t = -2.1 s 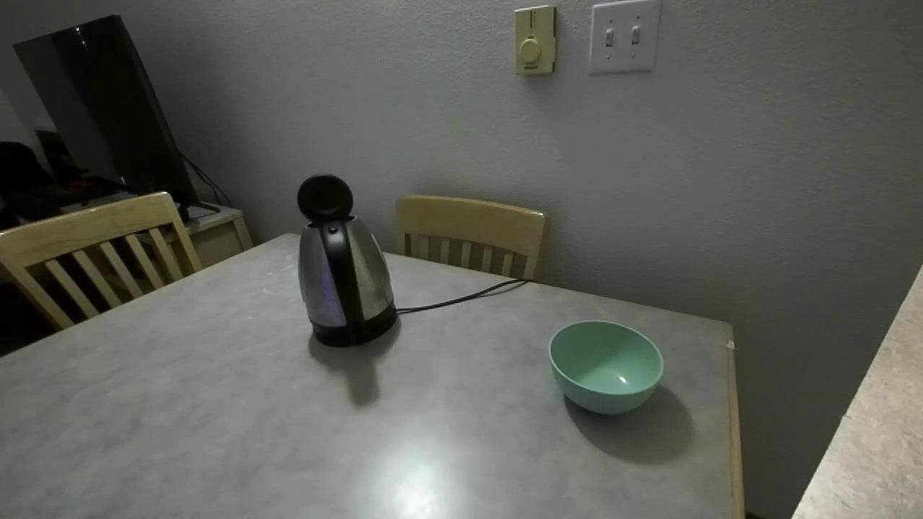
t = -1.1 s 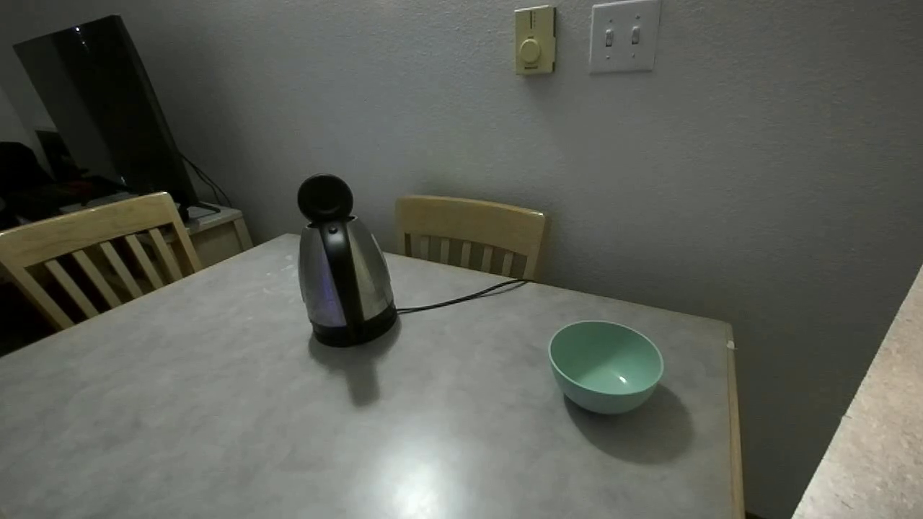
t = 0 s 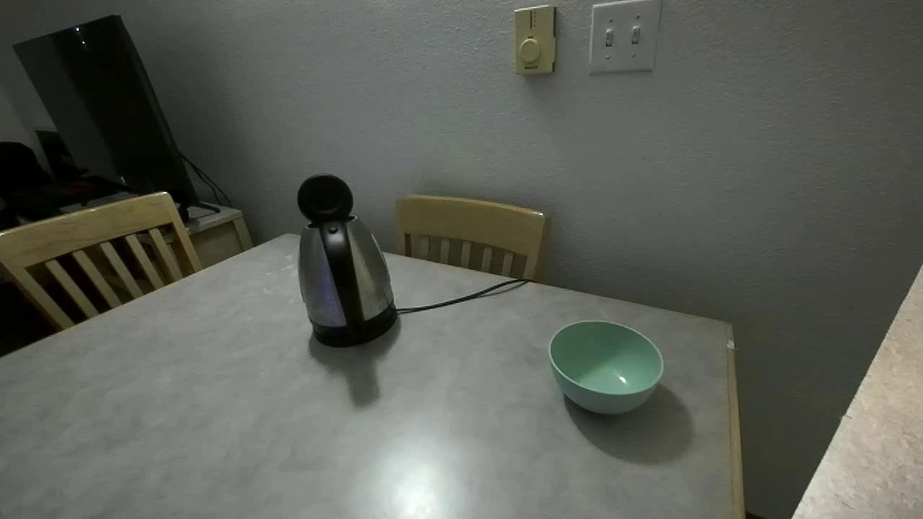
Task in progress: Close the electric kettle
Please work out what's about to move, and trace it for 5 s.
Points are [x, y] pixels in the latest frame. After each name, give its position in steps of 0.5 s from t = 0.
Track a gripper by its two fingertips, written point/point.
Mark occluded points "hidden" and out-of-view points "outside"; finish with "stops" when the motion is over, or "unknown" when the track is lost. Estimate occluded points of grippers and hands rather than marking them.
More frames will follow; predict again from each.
gripper: outside [43, 139]/[30, 114] [85, 134]/[64, 108] [134, 134]/[114, 109] [218, 173]/[198, 152] [282, 166]/[253, 150] [296, 169]/[266, 153] [305, 177]/[284, 162] [308, 192]/[302, 185] [314, 185]/[314, 185] [327, 186]/[326, 185]

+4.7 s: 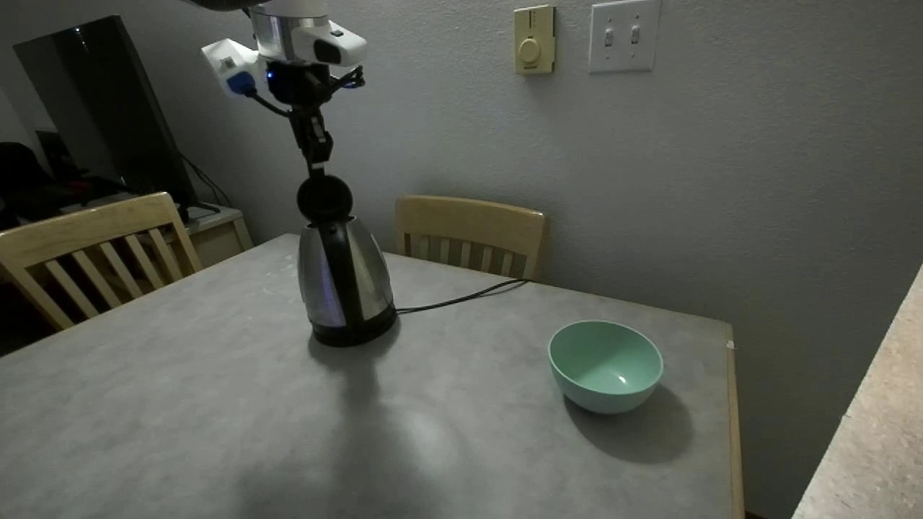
black kettle lid: [325, 198] [326, 207] [327, 216] [326, 218] [326, 204] [326, 202] [329, 212] [330, 221] stops
gripper: [319, 180]/[319, 180] [328, 197]/[328, 197] [315, 219]/[315, 219] [309, 222]/[309, 222] [315, 211]/[315, 211] [320, 198]/[320, 197] [327, 207]/[327, 207] [327, 218]/[327, 218] [327, 183]/[327, 183] [315, 130]/[314, 130] [314, 137]/[301, 136]

